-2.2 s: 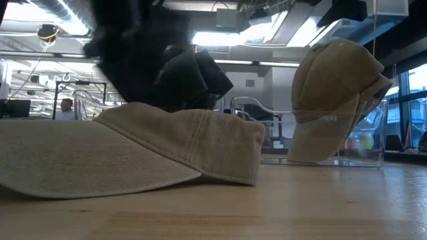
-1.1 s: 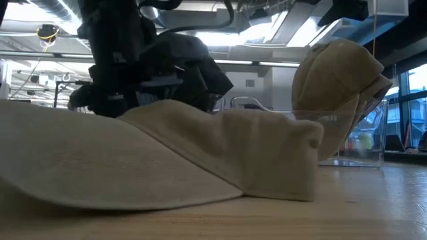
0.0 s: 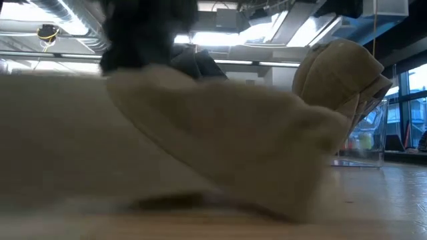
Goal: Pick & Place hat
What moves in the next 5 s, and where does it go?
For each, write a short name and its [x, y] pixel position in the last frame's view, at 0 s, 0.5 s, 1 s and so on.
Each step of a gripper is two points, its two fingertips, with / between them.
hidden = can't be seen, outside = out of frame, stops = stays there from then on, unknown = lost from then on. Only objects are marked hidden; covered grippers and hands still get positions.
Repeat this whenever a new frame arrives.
tan baseball cap: [163, 140] hidden [213, 3] [230, 5] [237, 7] [239, 7] [240, 12] [261, 16] [279, 27] [293, 62] [306, 97]
robot's left gripper: [170, 106]/[170, 106] outside outside outside outside outside outside outside outside outside outside
robot's right gripper: outside/[316, 19] outside outside outside outside outside outside outside outside [279, 22]/[280, 25] [287, 51]/[288, 53]

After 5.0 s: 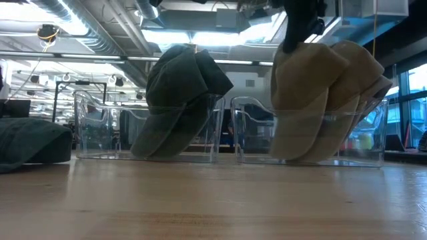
dark green baseball cap: [31, 143] [31, 143] [31, 143] [31, 143] [31, 143] [31, 143] [31, 143] [31, 143] [33, 143] [83, 93] [105, 65]
robot's left gripper: outside outside [173, 4]/outside [87, 29]/[73, 9] [8, 112]/outside outside outside outside outside [105, 13]/[99, 8] outside
robot's right gripper: [287, 51]/[288, 53] [287, 50]/[289, 54] [300, 17]/[304, 27] [298, 10]/[302, 20] [296, 9]/[301, 18] [296, 9]/[301, 19] [296, 9]/[301, 19] [298, 10]/[302, 19] stops

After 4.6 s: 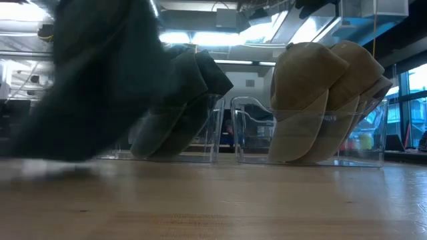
dark green baseball cap: [93, 83] [108, 61] [123, 38] [135, 24] [132, 46] [130, 66] [131, 79] [133, 91] [133, 101] stops
dark green baseball cap: [169, 99] [166, 98] [163, 98] [160, 98] stops
robot's left gripper: outside outside outside outside outside [130, 10]/[131, 8] [130, 21]/[130, 20] [140, 44]/[140, 43] [144, 35]/[144, 32] [130, 4]/outside [125, 7]/outside
robot's right gripper: [298, 10]/[301, 19] [300, 11]/[303, 20] [302, 13]/[304, 21] [302, 13]/[304, 21] [302, 12]/[305, 21] [301, 12]/[304, 21] [297, 9]/[300, 18] [297, 9]/[300, 18] [297, 9]/[301, 18] [315, 7]/[317, 18] outside

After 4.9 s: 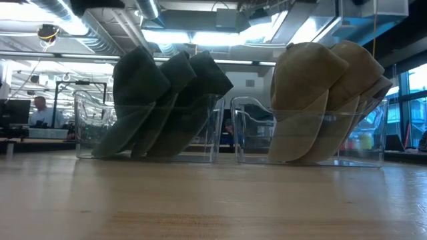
robot's left gripper: [126, 2]/outside [120, 12]/outside [108, 21]/[106, 11] [115, 56]/[113, 46] [118, 65]/[115, 56] [120, 69]/[119, 62] stops
robot's right gripper: outside outside outside outside outside [415, 12]/[376, 31] [397, 29]/[365, 43] stops

